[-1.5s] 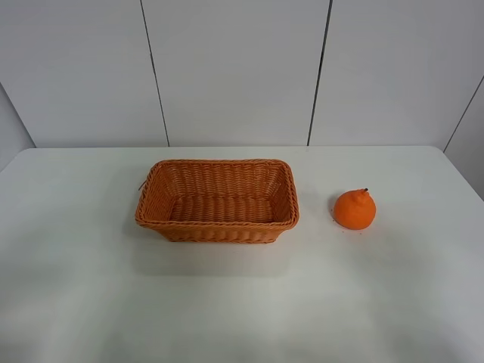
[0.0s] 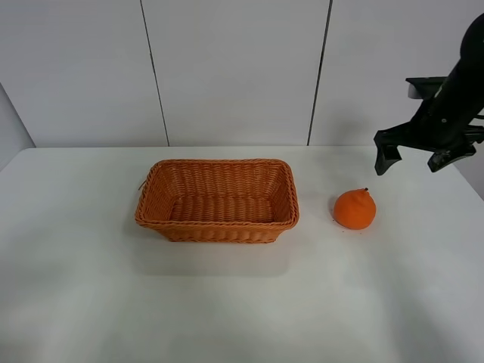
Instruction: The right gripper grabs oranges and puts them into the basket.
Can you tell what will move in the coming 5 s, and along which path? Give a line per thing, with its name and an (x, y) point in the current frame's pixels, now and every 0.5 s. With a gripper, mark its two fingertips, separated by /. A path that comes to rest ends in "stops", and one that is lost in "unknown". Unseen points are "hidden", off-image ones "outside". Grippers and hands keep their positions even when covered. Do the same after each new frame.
orange with knobbed top: (355, 209) (355, 209) (355, 209) (359, 184) (364, 150) (333, 148) (267, 176) (218, 197) stops
black right gripper: (380, 174)/(433, 171) (343, 192)/(388, 187) (335, 208)/(378, 204) (341, 186)/(377, 179) (351, 151)/(379, 141) (322, 149)/(345, 138) (257, 177)/(276, 167) (205, 191)/(229, 180) (201, 165)/(243, 148) (248, 122)/(292, 110) (329, 108)/(375, 104)

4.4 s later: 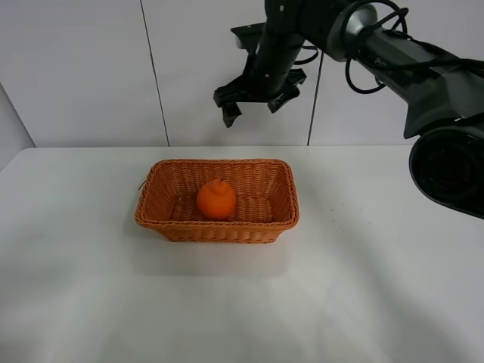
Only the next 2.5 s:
black right gripper: (228, 126)/(272, 112) (324, 106)/(369, 102) (348, 114)/(396, 112) (377, 138)/(431, 136) outside outside

